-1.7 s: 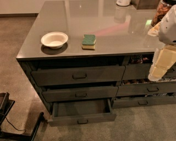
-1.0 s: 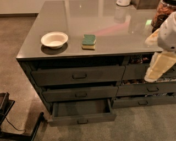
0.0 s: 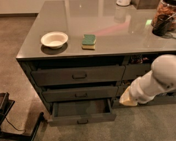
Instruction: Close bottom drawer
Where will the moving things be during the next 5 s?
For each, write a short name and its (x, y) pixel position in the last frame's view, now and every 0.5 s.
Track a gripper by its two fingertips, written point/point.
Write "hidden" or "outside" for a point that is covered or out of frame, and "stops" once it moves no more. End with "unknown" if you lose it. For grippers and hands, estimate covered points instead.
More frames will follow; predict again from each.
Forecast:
robot gripper with yellow fingers: (122, 104)/(121, 101) (121, 104)/(120, 102) (118, 110)/(117, 108) (114, 117)/(114, 115) (110, 122)/(111, 120) (110, 123)/(110, 121) (108, 124)/(108, 122) (105, 125)/(105, 123) (104, 126)/(104, 124) (103, 127)/(103, 125) (102, 127)/(103, 125)

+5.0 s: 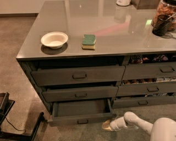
gray drawer with black handle: (82, 113) (82, 113) (82, 112) (82, 111) (82, 111) (82, 109) (82, 108) (82, 107) stops
robot gripper with yellow fingers: (102, 127)/(103, 125) (100, 126)/(100, 124) (99, 124)/(99, 122) (97, 121)/(97, 120) (95, 119)/(95, 117) (95, 116)/(95, 114) (94, 114)/(94, 112) (94, 111)/(94, 109) (93, 111)/(93, 109) (92, 111)/(93, 109) (94, 112)/(95, 110)

